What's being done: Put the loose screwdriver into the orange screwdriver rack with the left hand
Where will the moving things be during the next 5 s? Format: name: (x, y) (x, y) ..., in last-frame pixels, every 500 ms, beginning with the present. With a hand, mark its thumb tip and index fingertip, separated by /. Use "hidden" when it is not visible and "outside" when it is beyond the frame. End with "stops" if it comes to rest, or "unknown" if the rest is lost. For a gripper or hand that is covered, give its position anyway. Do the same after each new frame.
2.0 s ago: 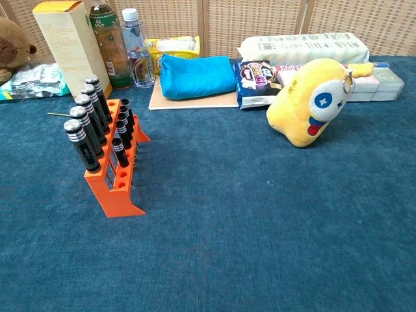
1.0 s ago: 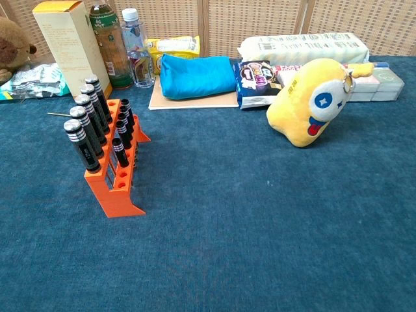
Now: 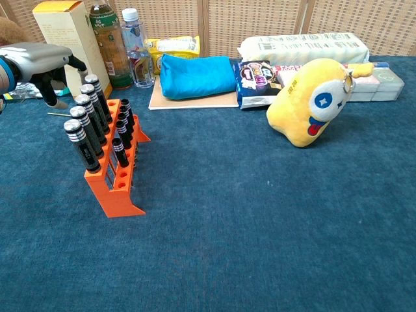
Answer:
black-handled screwdriver: (83, 117) (83, 117) (83, 117) (83, 117) (83, 117) (83, 117) (87, 113) (89, 94) (77, 63) (57, 41) (52, 40)
left robot hand: (67, 107)/(85, 86) (86, 116)/(102, 96) (96, 120)/(111, 103) (100, 122)/(115, 109) (102, 122)/(115, 112) (104, 123)/(113, 116) (101, 114)/(110, 107) (83, 83)/(94, 74) (52, 43)/(63, 31) (22, 11)/(36, 4) (11, 4)/(27, 0)

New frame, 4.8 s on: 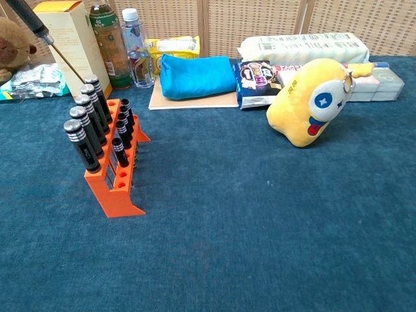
black-handled screwdriver: (44, 35) (64, 47) (68, 51) (67, 54) (68, 58) (71, 64) (80, 70) (92, 76) (103, 83) (105, 90) (105, 95)
left robot hand: (3, 0)/(20, 0) (23, 9)/(39, 0) (30, 16)/(44, 4) (31, 21)/(44, 9) (30, 25)/(43, 14) (36, 31)/(49, 20) (49, 39)/(63, 29) (67, 46)/(82, 37) (83, 53)/(98, 45) (86, 64)/(102, 58) (87, 72)/(103, 66)

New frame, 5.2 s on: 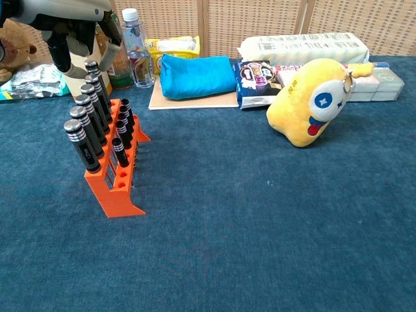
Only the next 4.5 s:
left robot hand: (87, 75)/(103, 70) (85, 73)/(100, 68) (81, 77)/(103, 71) (86, 73)/(111, 63) (91, 65)/(119, 51) (87, 74)/(118, 59) (84, 80)/(115, 68) (79, 84)/(110, 72) (70, 79)/(101, 66) (35, 64)/(36, 31)

